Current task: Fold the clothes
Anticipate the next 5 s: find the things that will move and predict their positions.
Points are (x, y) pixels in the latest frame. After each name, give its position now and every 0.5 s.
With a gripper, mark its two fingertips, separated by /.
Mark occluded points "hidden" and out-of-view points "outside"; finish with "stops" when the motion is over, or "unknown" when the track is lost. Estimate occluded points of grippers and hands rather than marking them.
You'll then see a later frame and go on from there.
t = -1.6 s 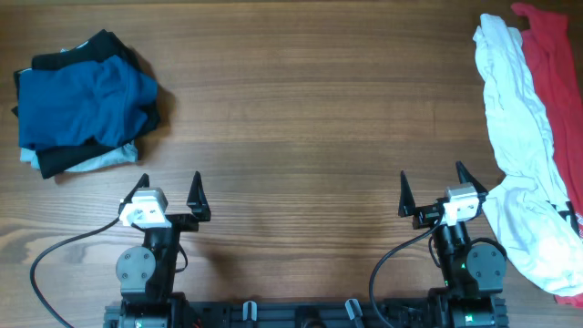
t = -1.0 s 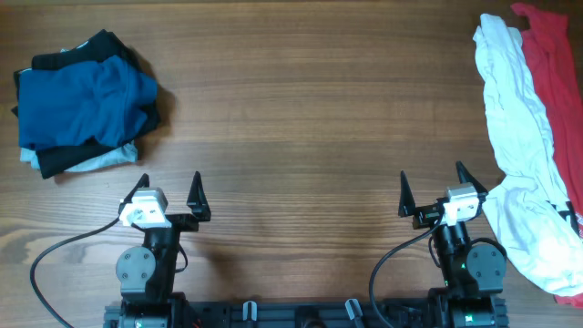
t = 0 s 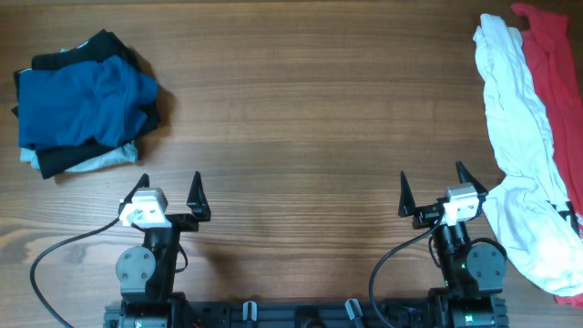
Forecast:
white t-shirt: (527, 162) (527, 162) (527, 162) (527, 162) (527, 162) (527, 162) (527, 162) (527, 162) (527, 162) (525, 162) (492, 154)
red t-shirt: (559, 141) (559, 141) (559, 141) (559, 141) (559, 141) (559, 141) (559, 141) (559, 141) (559, 141) (559, 141) (547, 142)
robot's left gripper: (148, 180)/(196, 177) (148, 179)/(196, 177) (163, 181)/(206, 179) (162, 171)/(205, 162) (167, 170)/(211, 159) stops
robot's right gripper: (404, 172)/(455, 163) (402, 173)/(452, 163) (406, 171)/(453, 165) (407, 153)/(455, 154) (452, 159)/(491, 192) (484, 180)/(513, 219) (483, 189)/(510, 226) (490, 193)/(500, 207) (491, 196)/(503, 215) (495, 205)/(496, 206) (435, 164)/(436, 164)

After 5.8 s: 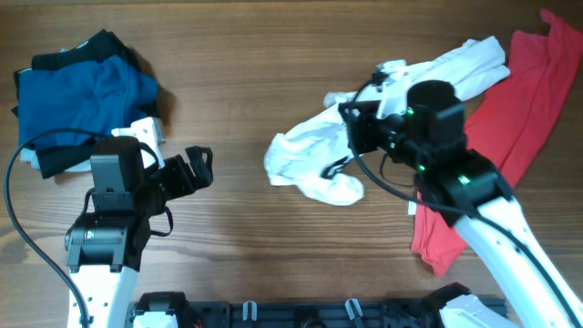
white t-shirt: (378, 122) (375, 122) (375, 122) (375, 122) (375, 122) (375, 122) (375, 122) (375, 122) (375, 122) (312, 105) (315, 107)
red t-shirt: (499, 144) (499, 144) (499, 144) (499, 144) (514, 148) (527, 154) (529, 158) stops
robot's left gripper: (167, 166)/(210, 154) (167, 165)/(210, 153) (192, 163)/(231, 154) (251, 159)/(289, 163) (269, 165)/(307, 173) (271, 164)/(308, 172) (278, 149)/(314, 155) (291, 135)/(327, 143) (307, 132)/(307, 132) (182, 55)/(202, 50) (192, 132)/(230, 118)
robot's right gripper: (336, 110)/(339, 110) (378, 142)/(400, 150) (449, 164)/(456, 169) (453, 182)/(457, 185) (482, 202)/(484, 205) (532, 234)/(534, 239) (533, 167)/(541, 180) (514, 163)/(524, 174) stops

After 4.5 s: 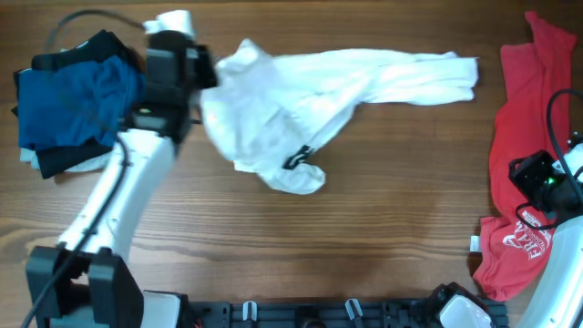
white t-shirt: (312, 105) (315, 107) (319, 108) (319, 108) (303, 107) (294, 110) (288, 114) (273, 125) (269, 132) stops
robot's left gripper: (182, 55)/(202, 50) (192, 132)/(230, 118) (240, 162)/(277, 151) (258, 158)/(258, 158) (215, 118)/(215, 118) (189, 111)/(189, 111) (199, 119)/(199, 119) (179, 138)/(179, 138) (185, 146)/(185, 146) stops
robot's right gripper: (513, 163)/(523, 174) (513, 163)/(523, 174) (513, 163)/(523, 174) (513, 163)/(523, 174) (513, 163)/(523, 174) (513, 163)/(523, 174) (484, 151)/(495, 159) (411, 125)/(425, 128) (377, 100)/(392, 103) (377, 102)/(393, 106) (387, 103)/(387, 103)

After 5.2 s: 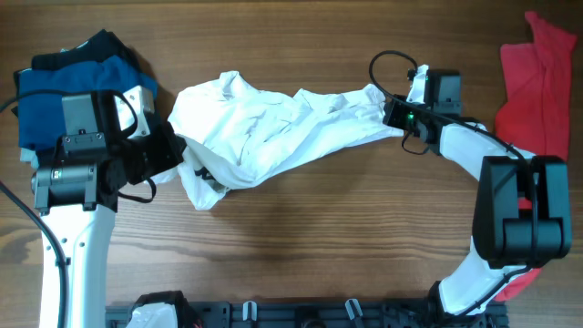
white t-shirt: (269, 133) (269, 130) (269, 132) (269, 132) (269, 132) (277, 130) (308, 146) (313, 150) stops
robot's left gripper: (185, 146)/(185, 146) (179, 131)/(179, 131) (181, 140)/(181, 140) stops
robot's right gripper: (388, 108)/(388, 108) (440, 142)/(441, 142) (421, 90)/(443, 94) (376, 97)/(394, 100) (380, 110)/(383, 110) (402, 98)/(402, 98) (431, 179)/(443, 180) (425, 182)/(443, 184) (408, 191)/(428, 199) (416, 195)/(430, 203) (425, 207)/(426, 208)

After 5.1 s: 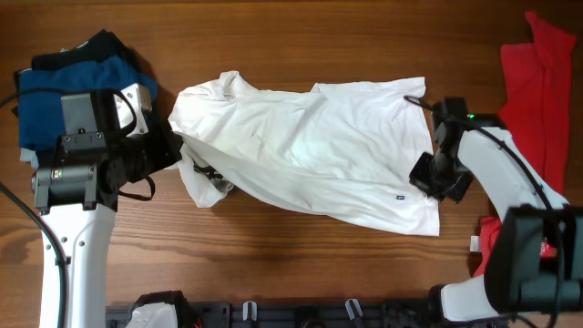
robot's right gripper: (428, 197)/(429, 197) (432, 180)/(440, 184) (417, 193)/(427, 198) (413, 201)/(422, 207) (414, 197)/(421, 203) (415, 199)/(422, 205) (414, 202)/(421, 207) (417, 205)/(420, 206) (421, 205)/(421, 205) (424, 205)/(425, 205) (424, 208)/(425, 209)

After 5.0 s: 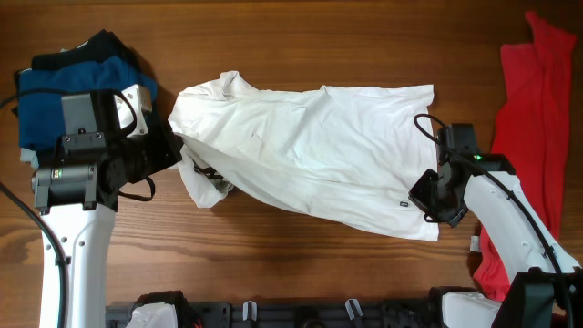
robot's right gripper: (424, 208)/(425, 209) (424, 209)/(426, 211) (423, 206)/(432, 213) (428, 203)/(438, 211) (423, 209)/(431, 214) stops

